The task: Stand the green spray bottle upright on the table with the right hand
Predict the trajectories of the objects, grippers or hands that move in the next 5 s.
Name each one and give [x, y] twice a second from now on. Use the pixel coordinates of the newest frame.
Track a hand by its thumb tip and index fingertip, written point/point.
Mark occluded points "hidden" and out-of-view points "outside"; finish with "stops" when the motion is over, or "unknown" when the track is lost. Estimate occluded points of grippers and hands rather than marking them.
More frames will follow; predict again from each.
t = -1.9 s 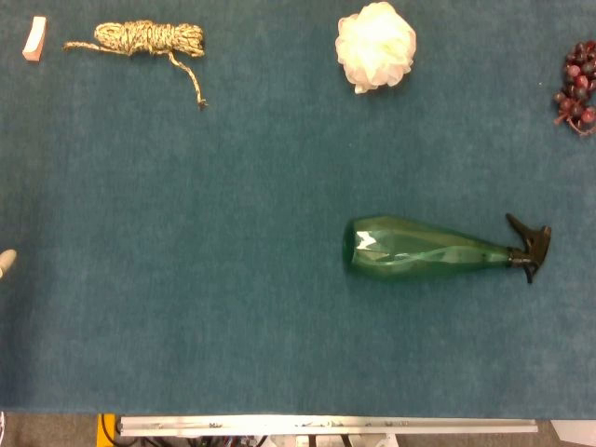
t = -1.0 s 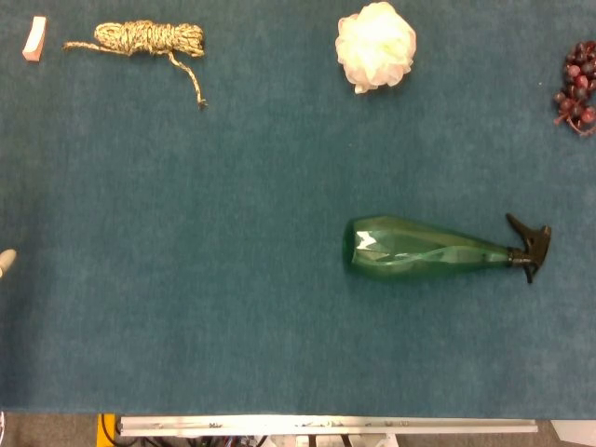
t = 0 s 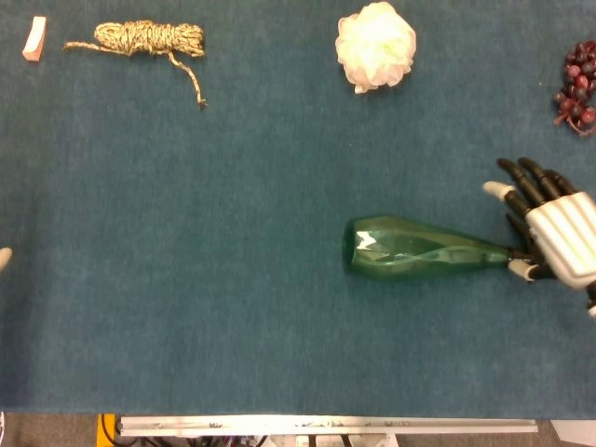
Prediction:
green spray bottle: [436, 249] [436, 249] [436, 246] [433, 239] [433, 236] [433, 235] [433, 235] [433, 235] [433, 235] [440, 236] [459, 238]
right robot hand: [511, 265]/[486, 186] [479, 273]/[444, 189] [469, 266]/[433, 184] [485, 223]/[454, 139] [474, 212]/[445, 124] [454, 205]/[424, 135] [415, 203]/[386, 189] [380, 224]/[359, 241] [368, 251]/[353, 272] [386, 268]/[372, 291] [419, 282]/[407, 306]

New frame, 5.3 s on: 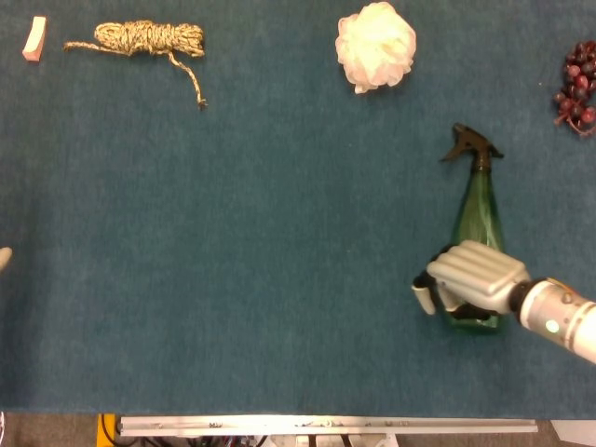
green spray bottle: [477, 239] [517, 237] [538, 232] [548, 231] [541, 237] [541, 237] [541, 237] [540, 237] [520, 240] [486, 244] [463, 244]
right robot hand: [442, 288]/[431, 312] [489, 285]/[479, 309] [520, 279]/[509, 302] [540, 270]/[527, 290] [526, 241]/[507, 238] [556, 213]/[532, 154] [574, 204]/[551, 118] [558, 201]/[536, 118] [525, 201]/[501, 120] [484, 202]/[456, 123] [454, 202]/[419, 126]

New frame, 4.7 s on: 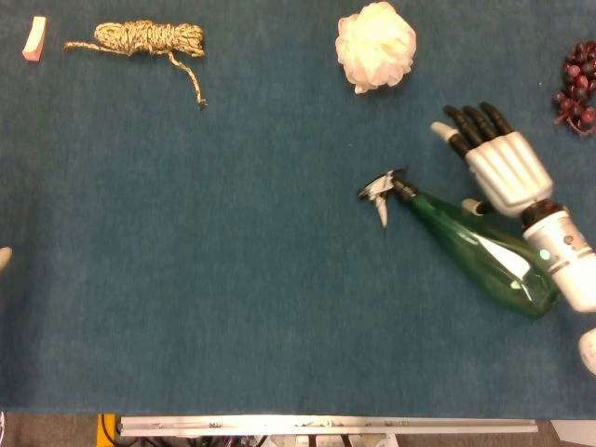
green spray bottle: [470, 245] [458, 243] [460, 243] [460, 243] [460, 243] [462, 243] [467, 239] stops
right robot hand: [466, 203]/[434, 126] [446, 202]/[410, 127] [465, 215]/[430, 133] [459, 266]/[415, 187] [473, 288]/[419, 217] [513, 274]/[463, 201] [542, 249]/[501, 169] [524, 269]/[488, 185] [487, 277]/[449, 198] [462, 278]/[423, 208] [457, 275]/[421, 214]

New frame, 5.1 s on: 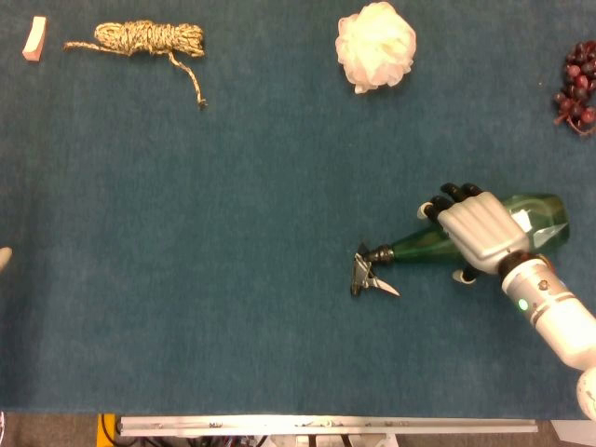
green spray bottle: [470, 238] [468, 235] [468, 233] [457, 218] [441, 202] [440, 191] [456, 188] [473, 185] [478, 183] [476, 184] [476, 197]
right robot hand: [456, 275]/[421, 214] [441, 263]/[413, 218] [440, 258]/[416, 219] [430, 242]/[410, 198] [418, 226]/[404, 176] [421, 214]/[415, 159] [449, 211]/[446, 156] [472, 203]/[477, 154] [479, 198]/[488, 151] [476, 198]/[484, 153] [467, 216]/[486, 160]

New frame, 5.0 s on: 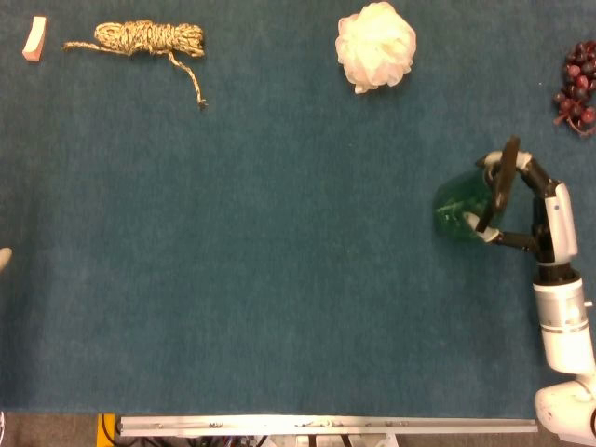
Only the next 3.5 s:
green spray bottle: [476, 197] [485, 207] [491, 196] stops
right robot hand: [467, 216]/[486, 160] [472, 226]/[498, 160] [481, 226]/[521, 144] [487, 226]/[533, 138] [521, 221]/[584, 143] [565, 210]/[594, 137] outside outside

